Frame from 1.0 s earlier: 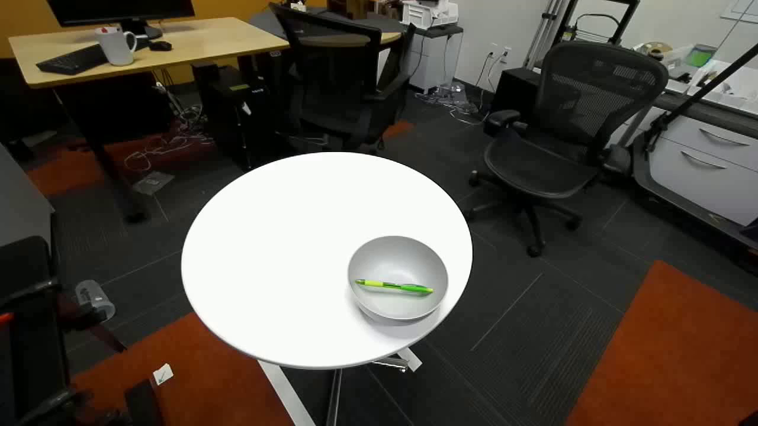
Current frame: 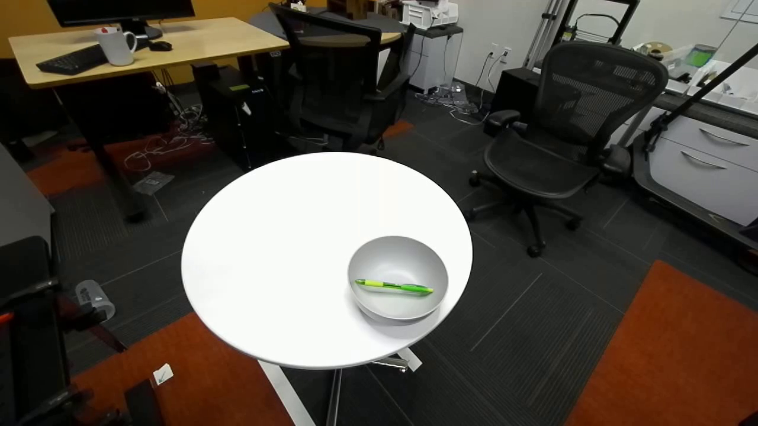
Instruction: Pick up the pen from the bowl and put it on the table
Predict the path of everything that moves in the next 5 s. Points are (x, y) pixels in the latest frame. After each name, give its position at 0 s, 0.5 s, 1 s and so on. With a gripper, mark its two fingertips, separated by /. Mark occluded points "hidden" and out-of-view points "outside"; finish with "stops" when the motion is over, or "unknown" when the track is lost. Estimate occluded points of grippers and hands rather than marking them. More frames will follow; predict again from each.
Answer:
green pen: (394, 286) (394, 286) (394, 286) (394, 286) (394, 286) (394, 286) (394, 286) (394, 286) (395, 288) (401, 280) (392, 244)
gripper: outside (232, 124)/(241, 101) (313, 207)/(317, 172) (347, 262)/(353, 223) (361, 281)/(369, 243) (379, 292)/(387, 253) (391, 299)/(399, 260) (396, 308)/(404, 269) (402, 303)/(405, 284) (404, 296)/(405, 291) (422, 250)/(423, 244)

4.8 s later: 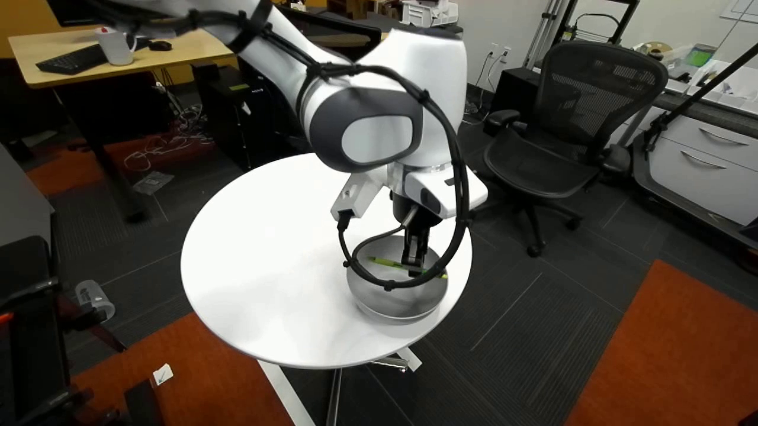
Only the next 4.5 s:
green pen: (407, 267) (369, 209) (309, 167) (247, 159) (231, 164) (239, 171) (246, 178) (250, 183) (254, 188) (256, 192)
gripper: (416, 276)/(417, 270) (407, 208)/(408, 203) (320, 168)/(321, 163) (253, 164)/(255, 160) (236, 165)/(236, 161) (238, 169)/(238, 166) (255, 180)/(254, 177) (270, 183)/(269, 173) (289, 162)/(288, 142) (293, 153)/(291, 132)

